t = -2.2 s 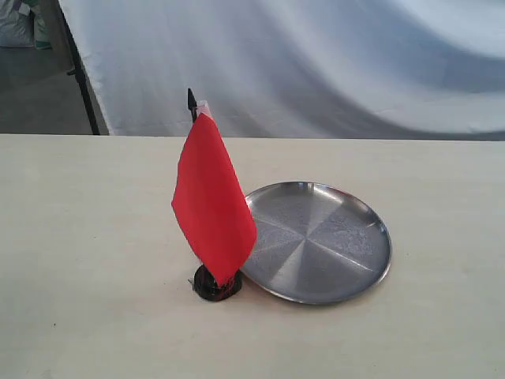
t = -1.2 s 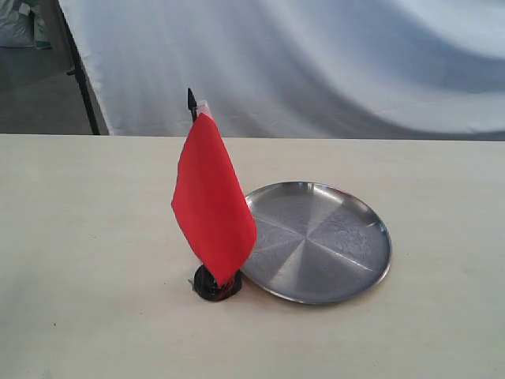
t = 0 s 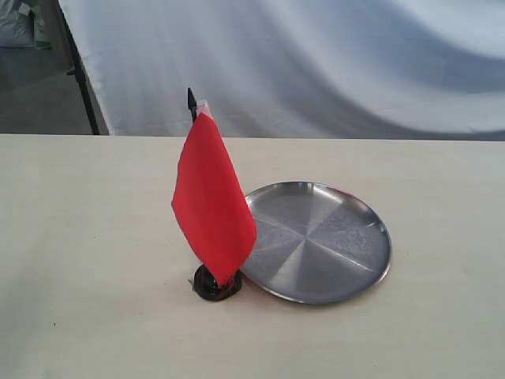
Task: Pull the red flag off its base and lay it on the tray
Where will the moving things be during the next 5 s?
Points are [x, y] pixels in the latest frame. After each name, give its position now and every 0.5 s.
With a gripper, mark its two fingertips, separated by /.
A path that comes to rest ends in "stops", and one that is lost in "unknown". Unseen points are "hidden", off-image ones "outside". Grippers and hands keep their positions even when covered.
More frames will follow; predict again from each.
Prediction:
red flag on black pole: [213, 195] [213, 195] [213, 195] [214, 195] [216, 193] [227, 190] [238, 161] [273, 139] [314, 179] [316, 205] [322, 219]
robot's left gripper: outside outside [157, 189]/[157, 189] [181, 260]/[195, 269] [199, 242]/[232, 261] [207, 245]/[238, 262] [222, 246]/[225, 248] [308, 201]/[311, 202] [354, 240]/[357, 238] [357, 245]/[365, 239] [371, 261]/[379, 256]

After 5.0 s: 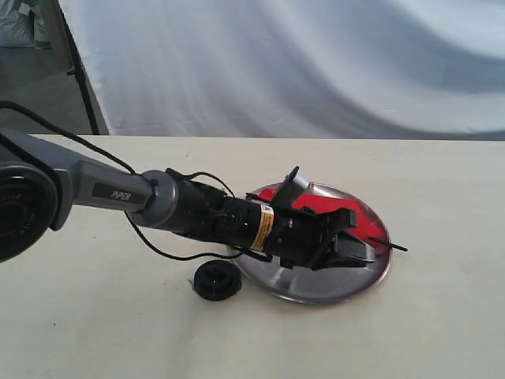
robot's left gripper: [371, 261]/[379, 256] [351, 173]/[351, 173] [243, 73]/[243, 73] outside [21, 215]/[21, 215] [33, 237]/[33, 237] [19, 254]/[19, 254] outside outside outside outside

